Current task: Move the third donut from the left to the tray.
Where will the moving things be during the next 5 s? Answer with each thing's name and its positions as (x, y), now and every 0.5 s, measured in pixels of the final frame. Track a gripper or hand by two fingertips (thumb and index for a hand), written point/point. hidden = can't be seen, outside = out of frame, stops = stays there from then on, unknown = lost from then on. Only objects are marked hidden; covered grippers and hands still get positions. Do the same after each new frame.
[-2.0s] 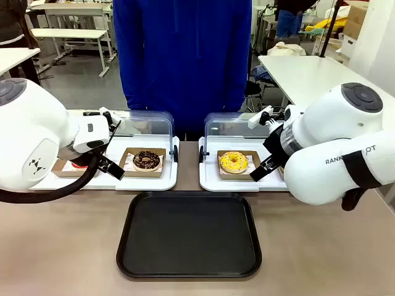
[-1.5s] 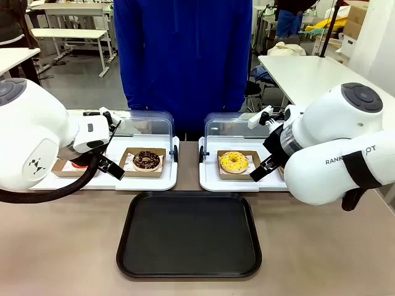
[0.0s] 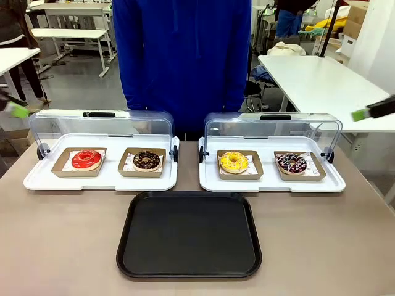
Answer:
robot's left gripper: (30, 116)/(28, 107) outside outside outside stops
robot's right gripper: (368, 111)/(354, 116) outside/(394, 120) outside stops

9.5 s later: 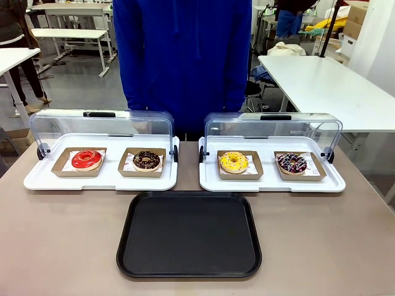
hand on the left: (147, 133)/(143, 138) (148, 133)/(144, 138) (148, 133)/(144, 138) (149, 133)/(144, 138) (149, 133)/(144, 138) (148, 133)/(144, 138) (147, 133)/(143, 138) (144, 133)/(140, 138) (134, 133)/(130, 139) (122, 133)/(118, 139) (135, 134)/(131, 139)
hand on the right: outside outside outside outside outside outside (240, 89)/(241, 106) (236, 100)/(238, 115) (233, 103)/(236, 118) stops

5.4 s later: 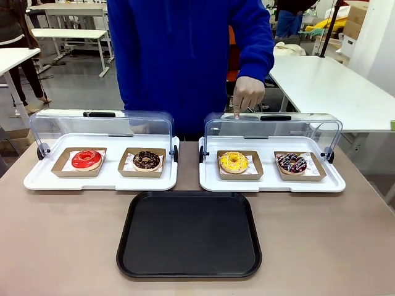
robot's right gripper: outside/(391, 124) (341, 115)/(335, 131) (292, 139)/(290, 164) (268, 158)/(267, 184) (267, 159)/(267, 184) (266, 159)/(267, 184) (260, 155)/(261, 179) (257, 157)/(259, 179) (256, 157)/(257, 179) (254, 161)/(256, 183) (253, 171)/(254, 178)

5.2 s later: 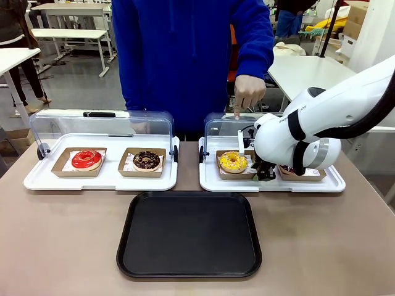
yellow donut in paper box: (238, 165) (240, 162) (238, 162) (235, 157) (240, 148) (231, 154) (212, 168) (201, 180) (196, 192) (192, 204) (187, 215)
hand on the right: (236, 104)/(236, 118) (237, 104)/(236, 118) (237, 104)/(236, 118) (237, 104)/(236, 118) (223, 105)/(226, 115) outside outside outside outside outside outside
robot's right gripper: (253, 171)/(254, 178) (255, 177)/(255, 177) (253, 177)/(253, 177) (252, 172)/(252, 172) (258, 162)/(258, 162) (257, 171)/(257, 171) (234, 183)/(234, 184) (212, 208)/(212, 209) (206, 223)/(206, 223) (204, 231)/(204, 232) (206, 239)/(206, 240)

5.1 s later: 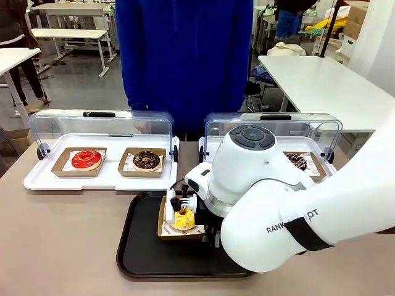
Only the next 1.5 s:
robot's right gripper: (206, 240)/(206, 240) (206, 234)/(206, 244) (206, 214)/(206, 240) (212, 197)/(212, 231)

